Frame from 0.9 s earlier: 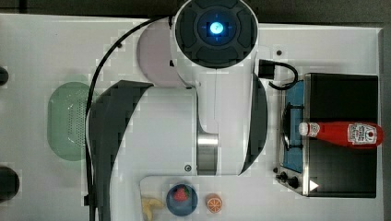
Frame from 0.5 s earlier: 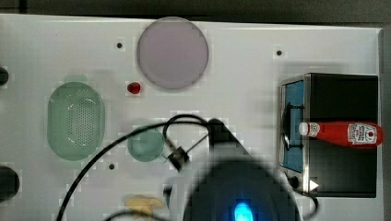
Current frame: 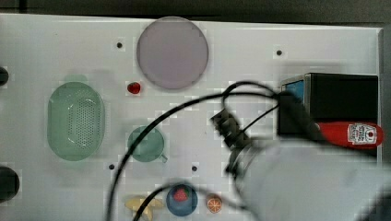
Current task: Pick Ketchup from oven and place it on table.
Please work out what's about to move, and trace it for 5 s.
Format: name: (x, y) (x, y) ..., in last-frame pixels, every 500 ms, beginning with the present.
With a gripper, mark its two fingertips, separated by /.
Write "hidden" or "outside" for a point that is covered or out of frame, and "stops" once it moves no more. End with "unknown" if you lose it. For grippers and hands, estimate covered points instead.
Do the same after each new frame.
red ketchup bottle: (343, 133) (343, 133) (343, 133) (332, 131) (326, 128) (331, 129) (288, 110) hidden hidden hidden hidden
gripper: (261, 163)/(237, 121) (314, 148)/(304, 110) (380, 151)/(382, 114) (355, 153)/(354, 122) (351, 142)/(352, 112) (353, 143)/(353, 122) (309, 106)/(303, 79) (191, 102)/(175, 82) (209, 114)/(196, 98) (216, 136)/(205, 122) (213, 132)/(198, 112)

